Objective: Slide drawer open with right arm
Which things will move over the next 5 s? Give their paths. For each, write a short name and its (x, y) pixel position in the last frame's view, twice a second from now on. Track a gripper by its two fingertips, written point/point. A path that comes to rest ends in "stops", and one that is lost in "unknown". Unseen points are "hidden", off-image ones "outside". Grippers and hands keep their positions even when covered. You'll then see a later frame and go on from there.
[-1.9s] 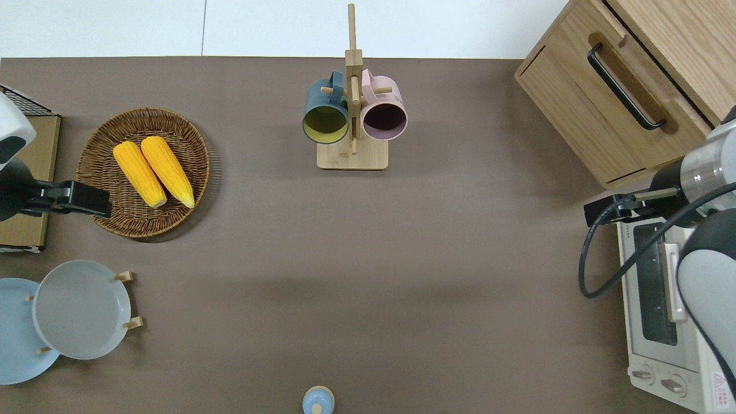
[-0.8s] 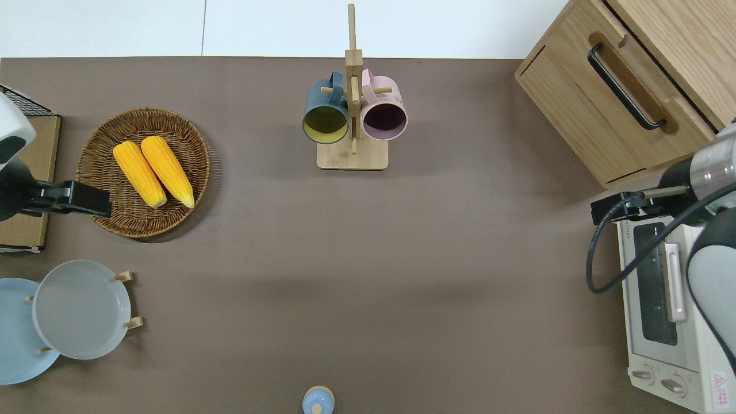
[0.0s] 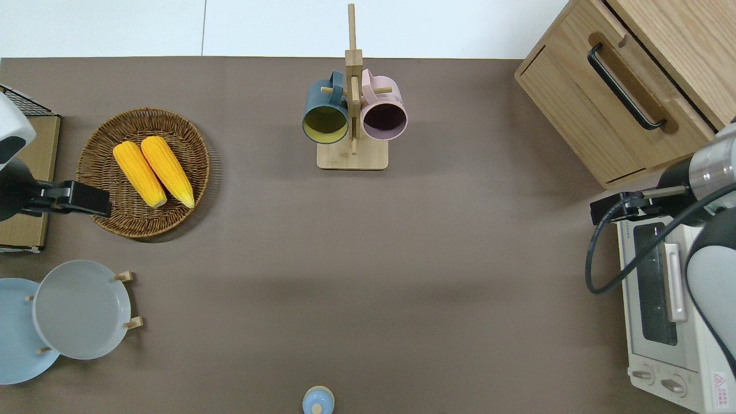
right gripper: (591, 206)/(593, 220) (587, 210)/(591, 224) (597, 183)/(597, 196) (607, 155)/(603, 165) (611, 129)/(606, 137) (588, 97)/(601, 99) (609, 85)/(618, 84) (620, 81)/(623, 84) (631, 77)/(628, 84) (640, 73)/(634, 82) (634, 78)/(629, 85)

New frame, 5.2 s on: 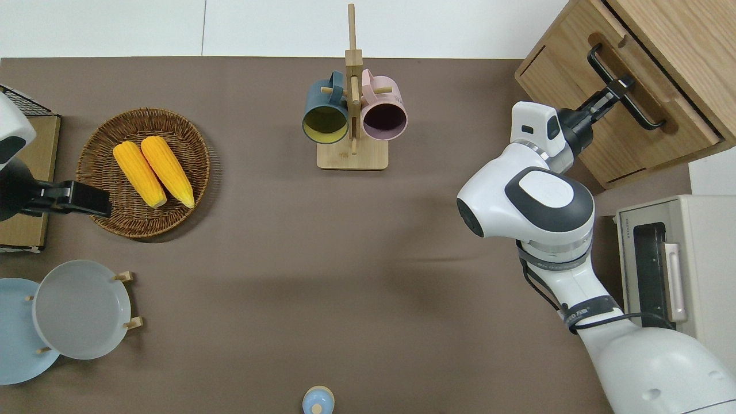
wooden drawer with black handle: (697, 44) (686, 51) (674, 59) (658, 71) (631, 91) (604, 110) (586, 123) (583, 124) stops
small green packet: hidden hidden hidden (624, 109) (597, 130) (571, 150) (554, 163) (551, 165) stops
right gripper: (629, 82)/(626, 87) (617, 90)/(614, 96) (605, 98)/(601, 104) (588, 111)/(584, 117) (560, 133)/(556, 139) (532, 155)/(528, 160) (515, 169)/(511, 175) (515, 172)/(511, 178) (520, 176)/(513, 184) (515, 178)/(509, 186) (483, 187)/(478, 194)

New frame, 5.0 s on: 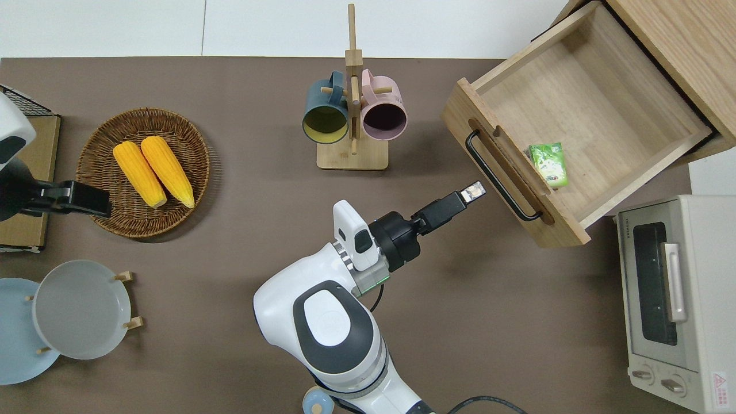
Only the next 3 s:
right gripper: (483, 187)/(478, 194) (471, 202)/(467, 209) (476, 211)/(475, 221) (459, 214)/(461, 228) (508, 208)/(511, 223) (557, 203)/(560, 217) (593, 199)/(597, 213)

